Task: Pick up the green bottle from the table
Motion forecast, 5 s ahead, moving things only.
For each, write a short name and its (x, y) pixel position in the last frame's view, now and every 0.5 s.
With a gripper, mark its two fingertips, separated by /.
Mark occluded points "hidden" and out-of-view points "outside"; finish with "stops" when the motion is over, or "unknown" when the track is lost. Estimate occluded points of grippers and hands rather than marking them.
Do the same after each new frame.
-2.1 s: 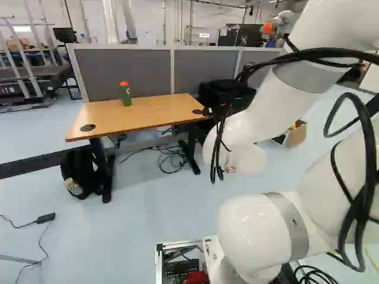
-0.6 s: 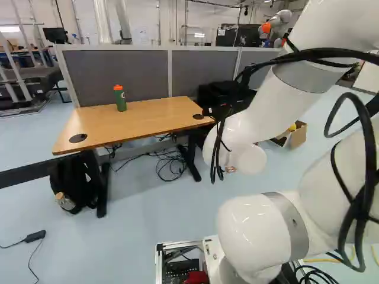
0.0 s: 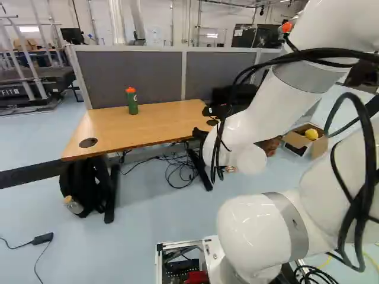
green bottle with orange cap: (132, 101) (150, 101) (165, 103) (177, 106) (179, 111) stops
robot's right gripper: (194, 127)/(220, 126) (194, 127)/(220, 126) (194, 127)/(220, 126) (194, 127)/(220, 126) (194, 127)/(220, 126) (192, 123)/(217, 122) (186, 119)/(210, 117) (179, 116)/(201, 113) (175, 116)/(196, 113) (172, 114)/(192, 111) (171, 113)/(190, 110)

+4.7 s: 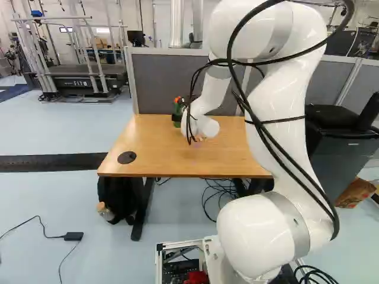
green bottle with orange cap: (179, 112) (179, 112) (179, 112) (179, 112) (181, 111) (184, 110) (186, 108) (189, 106) (192, 103) (195, 101) (197, 103)
robot's right gripper: (172, 113)/(191, 110) (170, 113)/(190, 110) (170, 114)/(188, 112) (169, 113)/(188, 111) (174, 112)/(182, 111) (175, 111)/(184, 110) (178, 109)/(187, 108) (180, 107)/(189, 106) (181, 105)/(191, 103) (183, 101)/(195, 100) (185, 103)/(196, 101)

